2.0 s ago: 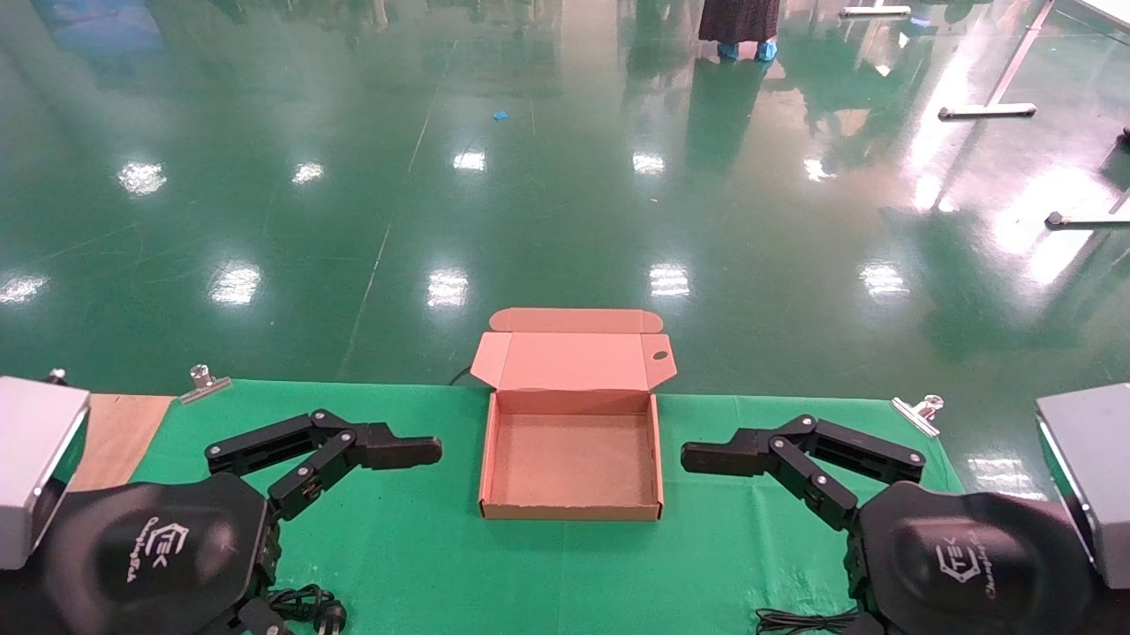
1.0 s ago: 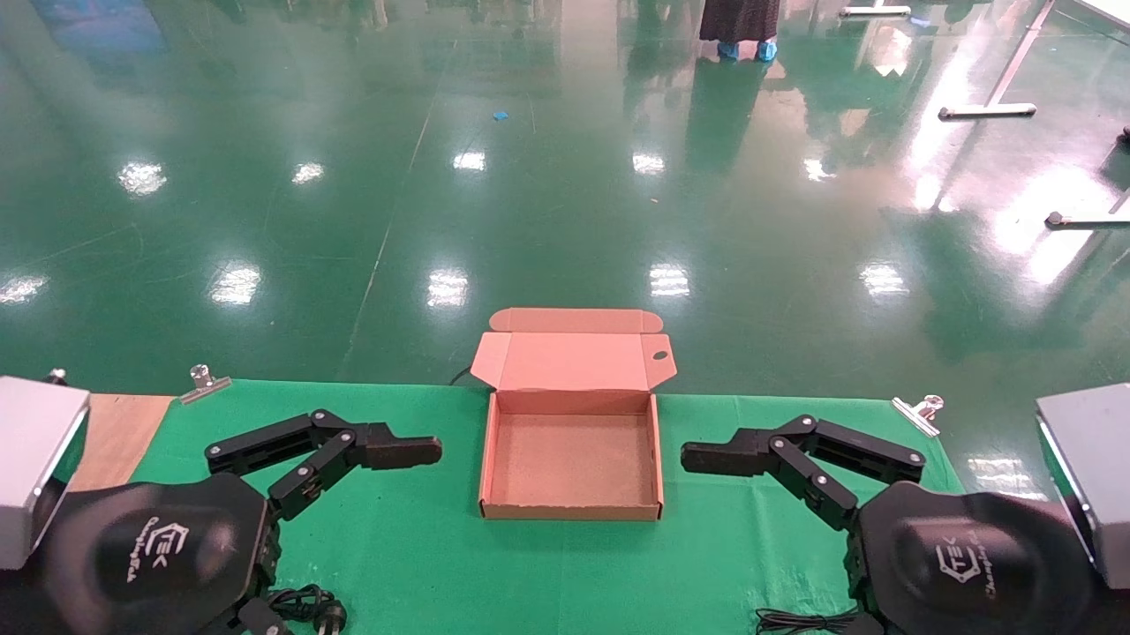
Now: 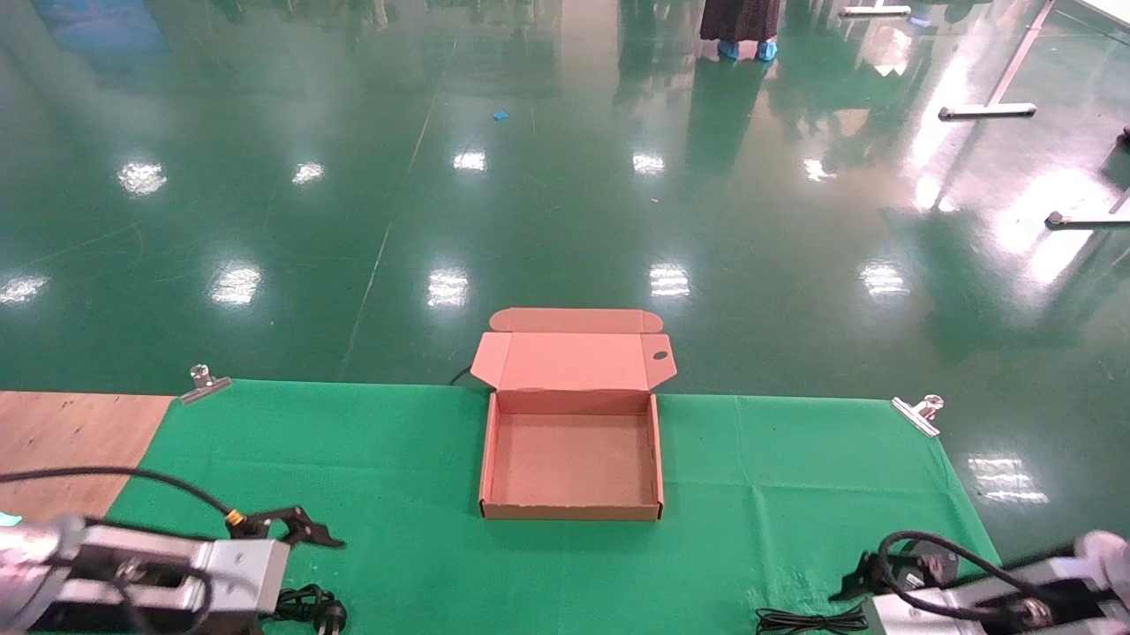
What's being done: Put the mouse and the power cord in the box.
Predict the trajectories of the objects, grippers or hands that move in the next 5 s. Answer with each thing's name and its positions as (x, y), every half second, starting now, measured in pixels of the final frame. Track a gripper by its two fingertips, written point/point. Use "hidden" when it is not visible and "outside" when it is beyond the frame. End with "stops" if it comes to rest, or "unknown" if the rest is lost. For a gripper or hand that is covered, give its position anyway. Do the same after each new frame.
black bundled power cord: (288, 612) (288, 612) (288, 612) (287, 613) (286, 614) (285, 615) (289, 599) (311, 528) (373, 393) (454, 314) (517, 355)
black wired mouse: (858, 619) (858, 619) (858, 619) (858, 619) (858, 619) (858, 619) (857, 618) (840, 583) (761, 463) (679, 372) (696, 411)
robot's left gripper: outside/(337, 555) outside/(294, 573) outside/(279, 574) outside/(288, 574) outside/(276, 574) outside/(253, 595) (250, 616)/(258, 592) (278, 535)/(284, 518) (343, 404)/(348, 387) (432, 297)/(437, 279) (524, 295)/(526, 279)
robot's right gripper: outside/(835, 629) outside/(823, 587) outside/(800, 596) outside/(806, 582) outside/(809, 575) outside/(803, 603) outside/(807, 624) (797, 593)/(794, 586) (748, 439)/(745, 432) (680, 306)/(678, 299) (686, 303)/(685, 296)

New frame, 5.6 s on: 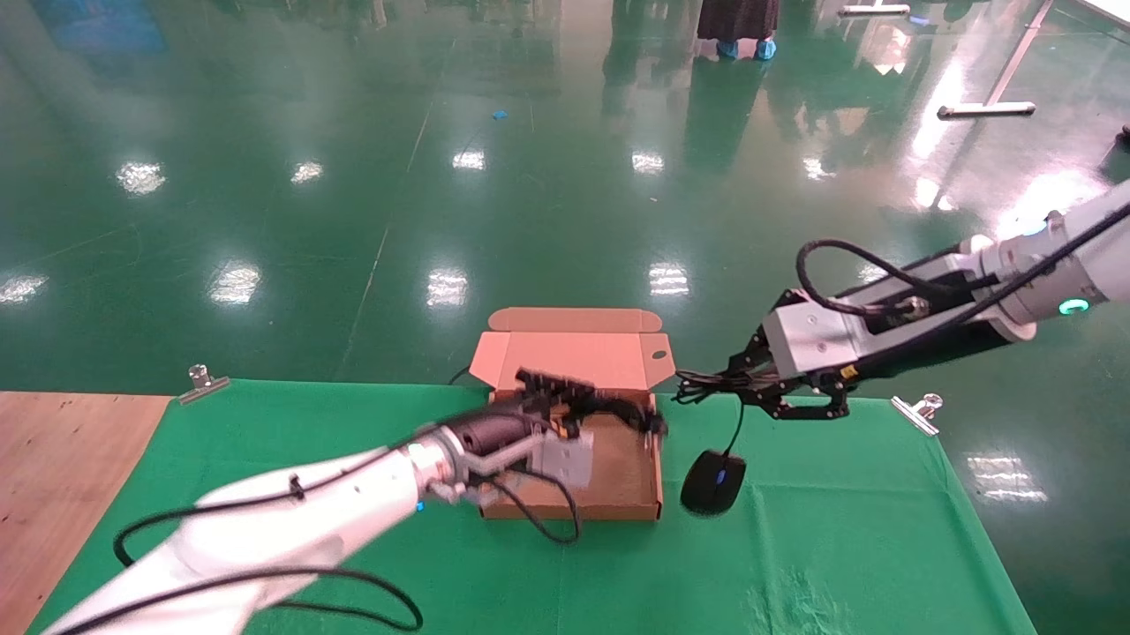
black bundled power cord: (591, 404) (586, 430) (582, 434) stops
black wired mouse: (715, 459) (727, 467) (694, 449) (651, 424) (607, 398) (581, 417) (560, 445) (539, 474) stops
robot's left gripper: (570, 396)/(572, 383) (570, 433)/(573, 421) (571, 437)/(576, 416) (539, 410)/(540, 367) (440, 397)/(431, 334) (355, 411)/(338, 344) (331, 438)/(313, 373) (330, 439)/(312, 374) (331, 438)/(313, 373) (352, 427)/(328, 359) (393, 416)/(359, 337)
robot's right gripper: (725, 396)/(723, 390) (737, 413)/(735, 406) (730, 425)/(727, 418) (686, 406)/(684, 399) (606, 357)/(604, 351) (535, 386)/(533, 379) (547, 457)/(545, 452) (559, 463)/(557, 456) (562, 467)/(557, 449) (563, 491)/(554, 447) (540, 540)/(546, 468)

